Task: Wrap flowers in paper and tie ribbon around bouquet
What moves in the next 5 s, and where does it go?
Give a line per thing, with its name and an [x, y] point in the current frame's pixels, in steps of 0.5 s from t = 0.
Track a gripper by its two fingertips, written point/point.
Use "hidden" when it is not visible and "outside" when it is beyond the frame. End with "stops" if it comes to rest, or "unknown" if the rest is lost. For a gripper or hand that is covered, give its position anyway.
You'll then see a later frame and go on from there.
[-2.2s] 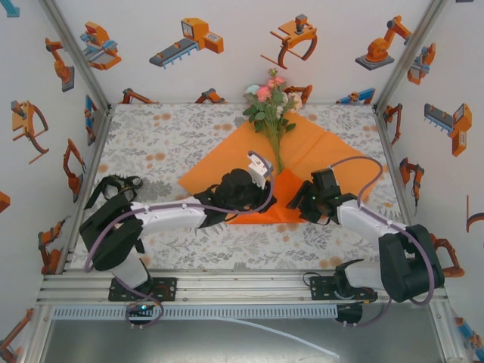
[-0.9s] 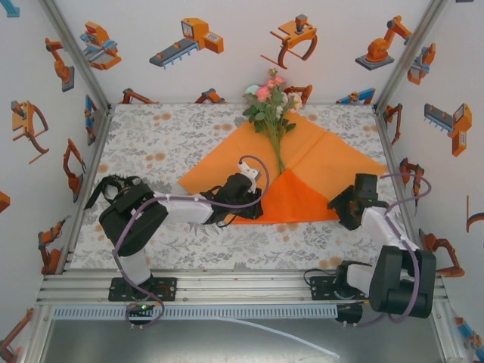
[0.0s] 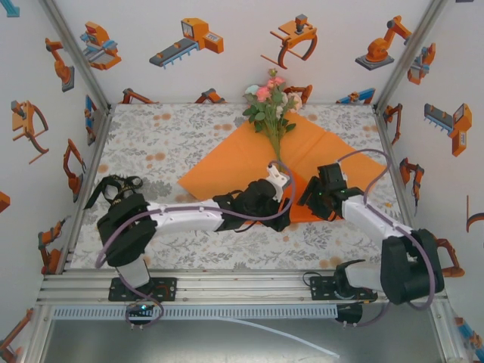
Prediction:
orange wrapping paper: [281, 172] [281, 173] [281, 173] [281, 173] [281, 173] [281, 173] [281, 173] [282, 173] [285, 172] [288, 171] [291, 168]
robot's left gripper: [279, 200]/[292, 208] [254, 198]/[268, 202] [250, 197]/[264, 202] [250, 205]/[265, 211] [241, 196]/[256, 200] [161, 178]/[176, 170] [167, 190]/[187, 179] [190, 180]/[206, 170] [204, 177]/[216, 168] [212, 169]/[212, 169] [215, 157]/[215, 157]
robot's right gripper: [307, 194]/[319, 203] [329, 196]/[340, 206] [332, 188]/[343, 198] [331, 204]/[343, 215] [336, 194]/[348, 204] [274, 201]/[285, 204] [270, 198]/[277, 200] [271, 198]/[279, 200] [271, 198]/[279, 200] [273, 195]/[282, 197] [283, 204]/[289, 205]

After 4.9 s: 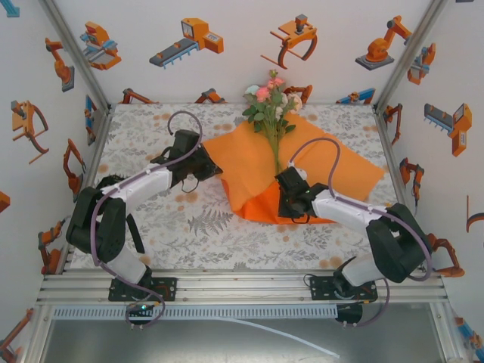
orange wrapping paper: [289, 169] [298, 166] [302, 166] [305, 166] [308, 167] stops
robot's left gripper: [214, 160]/[214, 160] [222, 149]/[222, 149] [229, 141]/[229, 141] [238, 138]/[238, 138] [247, 134]/[248, 134] [235, 131]/[249, 129] [229, 143]/[245, 142] [245, 142]/[249, 141] [249, 134]/[254, 133] [240, 130]/[245, 129] [235, 121]/[243, 118]
robot's right gripper: [282, 203]/[288, 204] [279, 203]/[289, 204] [269, 205]/[284, 202] [260, 200]/[272, 197] [267, 192]/[270, 191] [283, 191]/[284, 191] [290, 192]/[293, 193] [291, 195]/[303, 197] [270, 183]/[282, 185] [272, 196]/[283, 199] [274, 179]/[285, 183]

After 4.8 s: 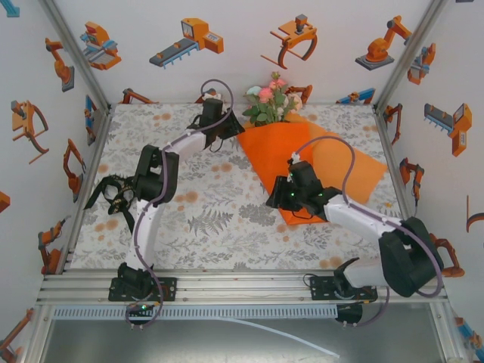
orange wrapping paper: [310, 168] [313, 168] [313, 168] [311, 168] [305, 170] [290, 177] stops
bunch of pink and white flowers: [275, 119] [276, 119] [276, 119] [276, 119] [273, 120] [267, 124] stops
robot's left gripper: [235, 122]/[242, 120] [258, 134]/[266, 132] [258, 146]/[267, 145] [244, 132]/[255, 130] [237, 131]/[248, 129] [208, 131]/[218, 127] [209, 130]/[219, 127] [253, 157]/[265, 160] [264, 167]/[281, 176] [259, 168]/[276, 176] [258, 178]/[275, 187]
robot's right gripper: [271, 192]/[282, 195] [283, 184]/[292, 188] [284, 187]/[293, 191] [302, 174]/[312, 180] [296, 182]/[304, 188] [274, 190]/[282, 196] [280, 174]/[290, 180] [346, 156]/[356, 168] [370, 177]/[379, 194] [351, 180]/[358, 194] [321, 197]/[328, 212]

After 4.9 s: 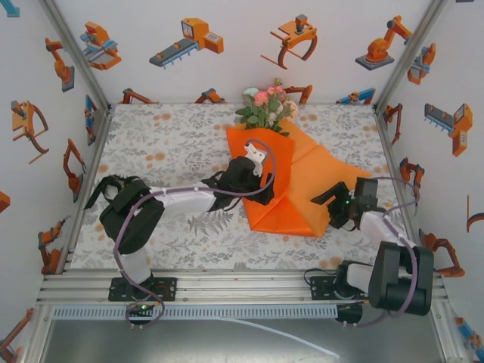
orange wrapping paper: [288, 178] [287, 178] [288, 179] [288, 180] [287, 178] [286, 177] [282, 175] [276, 172] [270, 169] [267, 170] [265, 170]
robot's left gripper: [257, 175]/[275, 183] [260, 186]/[275, 194] [258, 185]/[273, 192] [257, 185]/[273, 192] [257, 185]/[273, 192] [257, 185]/[273, 192] [258, 185]/[274, 193] [259, 186]/[274, 193] [254, 184]/[270, 189] [243, 175]/[260, 175] [246, 175]/[260, 171]
robot's right gripper: [324, 196]/[331, 210] [307, 203]/[317, 220] [303, 211]/[311, 222] [304, 216]/[313, 229] [309, 205]/[314, 218] [301, 216]/[307, 224] [302, 210]/[304, 211] [281, 192]/[288, 197] [275, 196]/[281, 198] [264, 199]/[271, 201] [258, 200]/[269, 203]

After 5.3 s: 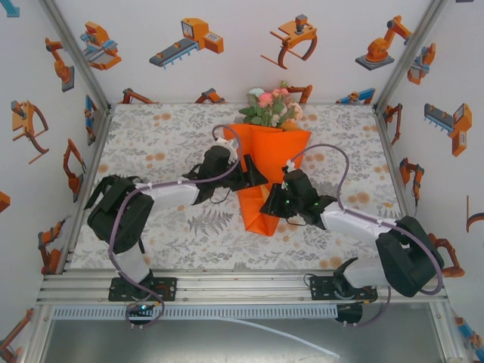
robot's left gripper: [251, 172]/[263, 169] [215, 163]/[229, 161] [238, 181]/[247, 180] [238, 181]/[247, 180] [235, 176]/[246, 174] [233, 174]/[244, 172] [248, 178]/[256, 176] [248, 185]/[254, 182] [248, 181]/[256, 180] [257, 196]/[265, 196] [249, 205]/[257, 205]
robot's right gripper: [265, 199]/[272, 201] [273, 197]/[273, 197] [265, 194]/[272, 196] [251, 194]/[261, 197] [250, 196]/[258, 198] [251, 198]/[258, 201] [248, 201]/[256, 203] [257, 200]/[261, 201] [262, 217]/[264, 218] [263, 205]/[266, 207] [284, 182]/[287, 185]

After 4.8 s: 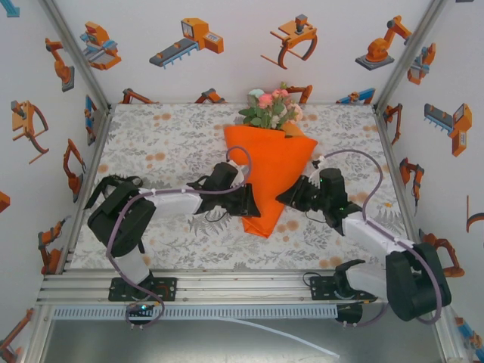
orange wrapping paper: [267, 172] [267, 172] [278, 168] [290, 163] stops
bunch of pink and white flowers: [269, 129] [269, 129] [273, 126] [278, 123] stops
robot's left gripper: [252, 202]/[260, 202] [248, 205]/[256, 205] [246, 204]/[254, 204] [245, 205]/[253, 205] [244, 178]/[255, 177] [252, 170]/[262, 169] [252, 170]/[261, 168] [245, 162]/[256, 161] [239, 163]/[254, 162] [211, 155]/[228, 153] [124, 171]/[140, 159]
robot's right gripper: [283, 187]/[287, 190] [289, 180]/[293, 184] [304, 154]/[307, 159] [326, 136]/[327, 142] [315, 147]/[317, 152] [325, 170]/[331, 176] [296, 207]/[302, 211] [300, 184]/[307, 188] [310, 175]/[319, 179] [310, 176]/[319, 179] [322, 153]/[334, 158]

